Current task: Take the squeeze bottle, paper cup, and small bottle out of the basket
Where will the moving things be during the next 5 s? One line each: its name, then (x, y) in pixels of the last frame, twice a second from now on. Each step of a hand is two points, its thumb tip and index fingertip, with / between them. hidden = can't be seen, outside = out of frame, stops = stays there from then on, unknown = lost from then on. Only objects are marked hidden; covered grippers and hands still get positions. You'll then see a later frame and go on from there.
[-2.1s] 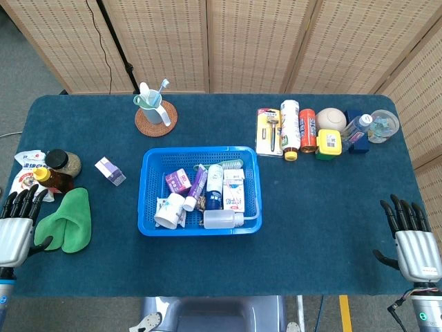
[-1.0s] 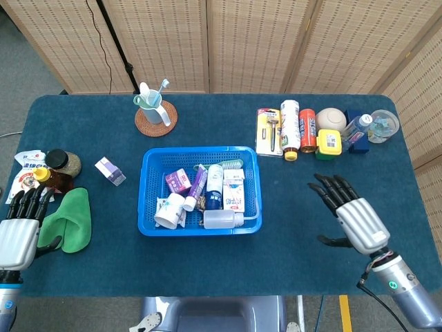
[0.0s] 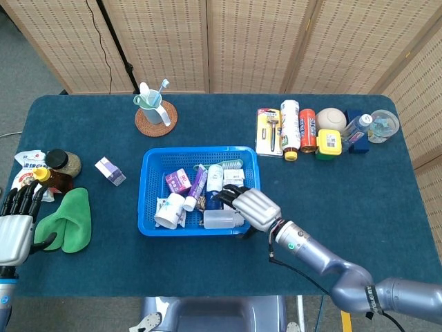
translucent squeeze bottle: (225, 219) (225, 218) (223, 217) (222, 213) (269, 169) (317, 176) (308, 176) stops
left robot hand: (56, 234)/(48, 186) (55, 233)/(46, 185) (54, 233)/(44, 185) (53, 232)/(43, 185) (56, 234)/(48, 186) (59, 235)/(51, 187) (76, 227)/(75, 179) (111, 225)/(123, 178) (142, 226)/(160, 181) (164, 225)/(184, 182) (166, 218)/(186, 177)
right robot hand: (237, 235)/(215, 196) (231, 232)/(211, 199) (228, 228)/(212, 200) (225, 223)/(213, 199) (274, 181)/(266, 154) (321, 183)/(317, 156) (332, 212)/(327, 163) (338, 233)/(336, 184) (340, 242)/(342, 193) (343, 242)/(345, 191) (342, 241)/(345, 191)

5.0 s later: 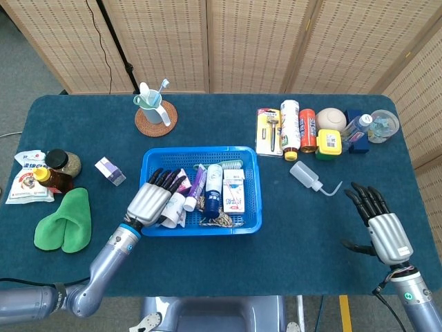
white paper cup: (170, 211) (164, 207) (157, 192) (110, 144) (109, 131) (114, 138) stops
left robot hand: (166, 218)/(186, 177) (162, 213)/(174, 192) (149, 201)/(164, 177) (99, 152)/(112, 129) (104, 129)/(102, 90) (152, 182)/(166, 137) (170, 206)/(194, 167) (173, 212)/(200, 175) (178, 213)/(206, 179) (185, 208)/(211, 179) (192, 202)/(210, 184)

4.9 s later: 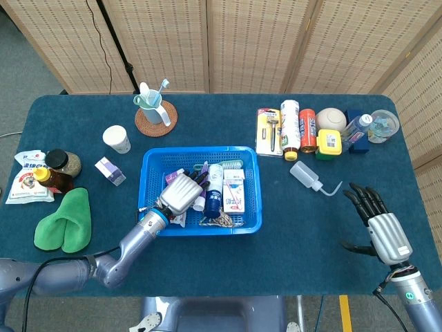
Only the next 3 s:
purple tube with white cap: (202, 187) (201, 185) (196, 179) (177, 164) (129, 141) (124, 149) (129, 163)
left robot hand: (191, 203)/(209, 183) (193, 197)/(209, 181) (189, 187)/(202, 172) (169, 174)/(182, 154) (120, 154)/(131, 132) (116, 161)/(125, 141) (111, 161)/(117, 132)

